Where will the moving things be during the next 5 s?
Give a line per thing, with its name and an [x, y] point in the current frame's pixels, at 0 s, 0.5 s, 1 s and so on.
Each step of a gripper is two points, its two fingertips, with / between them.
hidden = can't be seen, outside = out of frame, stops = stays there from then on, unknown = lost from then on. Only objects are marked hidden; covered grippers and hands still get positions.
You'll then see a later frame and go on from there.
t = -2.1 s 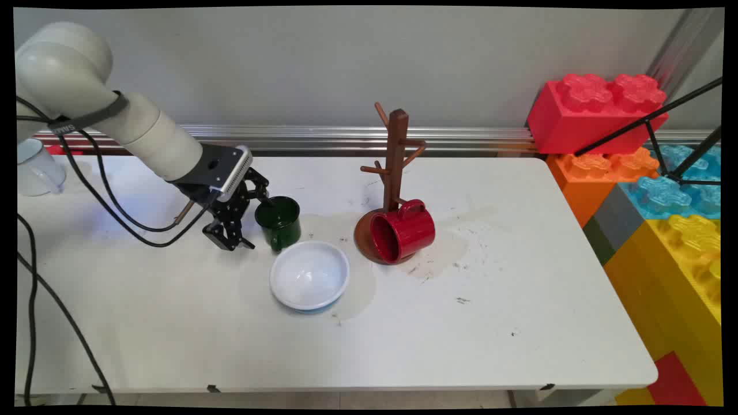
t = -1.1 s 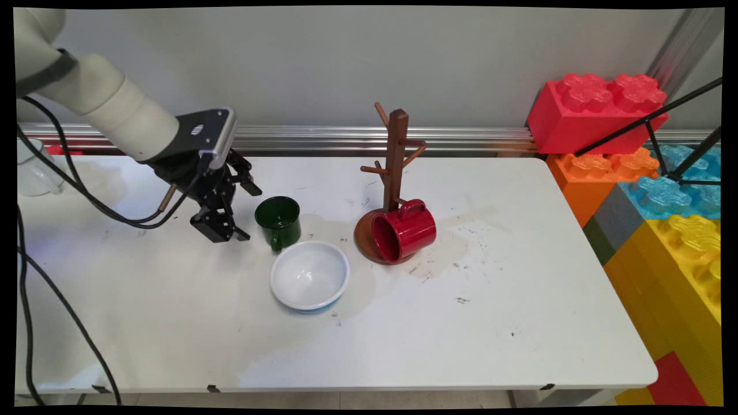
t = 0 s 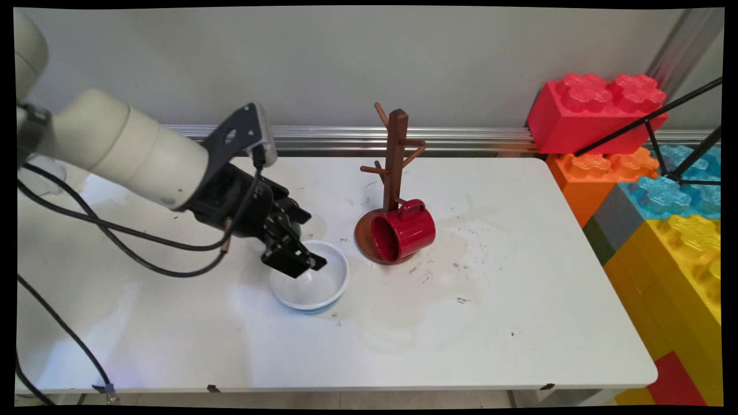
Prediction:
black two-finger gripper: [324, 263]/[309, 217] [345, 271]/[326, 230] [367, 271]/[346, 234] [385, 266]/[365, 235] [403, 261]/[383, 236] [417, 256]/[396, 235] [424, 251]/[402, 233] [422, 248]/[407, 236] [415, 245]/[409, 240] [415, 247]/[410, 242] [421, 252]/[415, 247]

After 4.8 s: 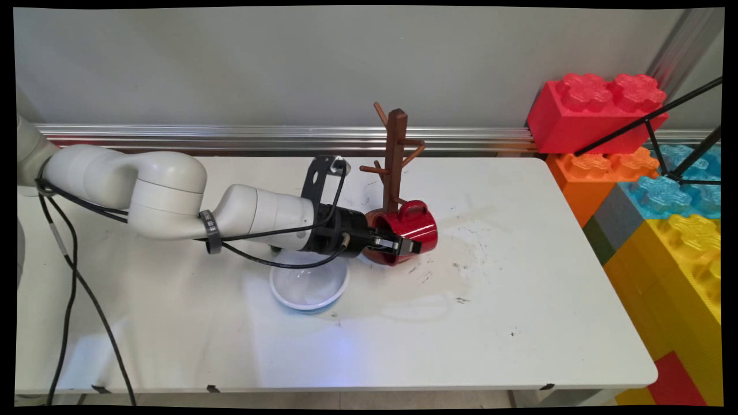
red mug: [406, 234] [411, 243] [415, 251] [413, 256] [411, 255] [408, 251] [404, 253] [399, 260] [393, 268] [388, 273] [382, 278]
black two-finger gripper: [419, 248]/[413, 243] [424, 258]/[418, 252] [429, 267]/[423, 262] [426, 274]/[421, 268] [423, 275]/[418, 269] [420, 275]/[415, 269] [415, 279]/[411, 273] [408, 288]/[405, 281] [402, 296]/[399, 289] [400, 302]/[397, 295] [399, 307]/[397, 300]

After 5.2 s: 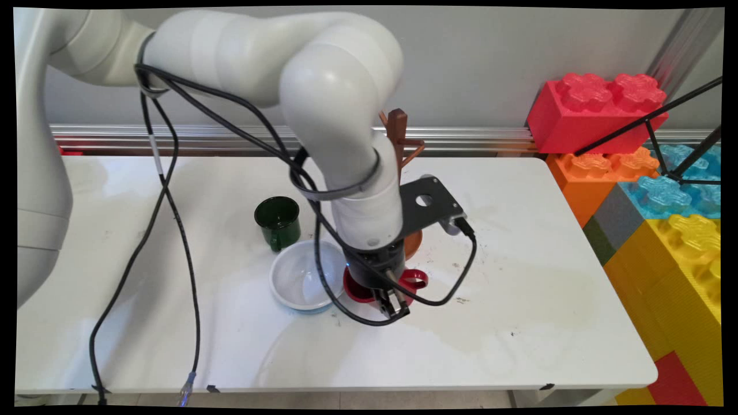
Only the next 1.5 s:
red mug: [379, 280] [384, 283] [389, 288] [391, 292]
black two-finger gripper: [399, 309]/[397, 302] [404, 310]/[401, 303] [410, 313]/[405, 304] [414, 317]/[404, 304]

